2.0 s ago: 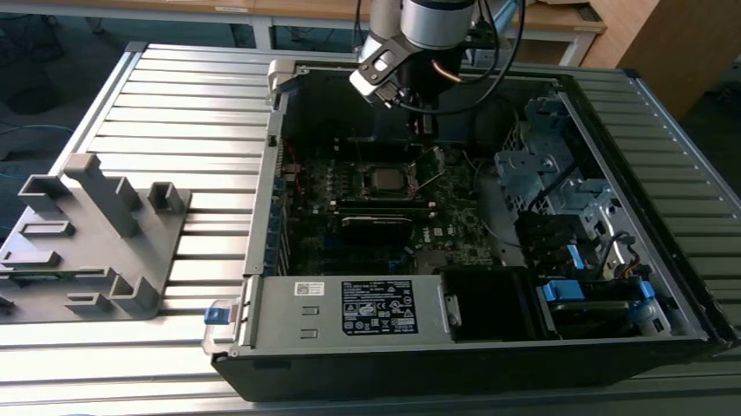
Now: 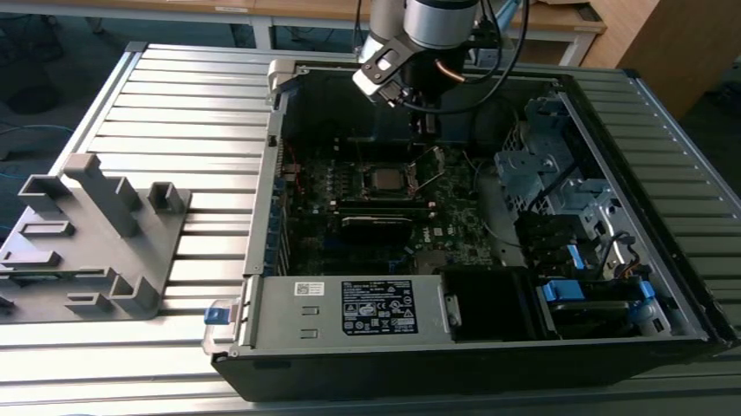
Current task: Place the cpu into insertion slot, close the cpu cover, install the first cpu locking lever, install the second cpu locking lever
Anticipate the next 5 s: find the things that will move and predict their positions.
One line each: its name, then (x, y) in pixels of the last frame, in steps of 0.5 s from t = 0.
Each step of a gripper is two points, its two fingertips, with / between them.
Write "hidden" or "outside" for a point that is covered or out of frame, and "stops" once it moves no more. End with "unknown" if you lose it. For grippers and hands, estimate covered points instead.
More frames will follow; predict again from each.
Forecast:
gripper: (416, 155)/(416, 154) (419, 155)/(419, 155) (424, 155)/(424, 155) (430, 155)/(430, 155) (435, 155)/(435, 155) (441, 155)/(441, 155) (446, 155)/(445, 155) (450, 156)/(450, 156) stops

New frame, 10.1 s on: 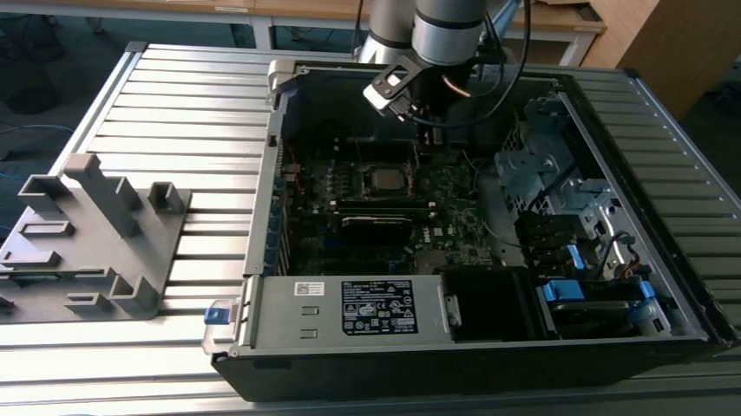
metal CPU socket cover: (413, 165) (405, 170) (396, 175) (389, 179) stops
gripper: (424, 164)/(424, 164) (416, 164)/(416, 163) (415, 164)/(415, 163) (413, 164)/(413, 164) (412, 164)/(412, 164) (412, 164)/(412, 164) (408, 164)/(408, 164) (403, 165)/(403, 165) stops

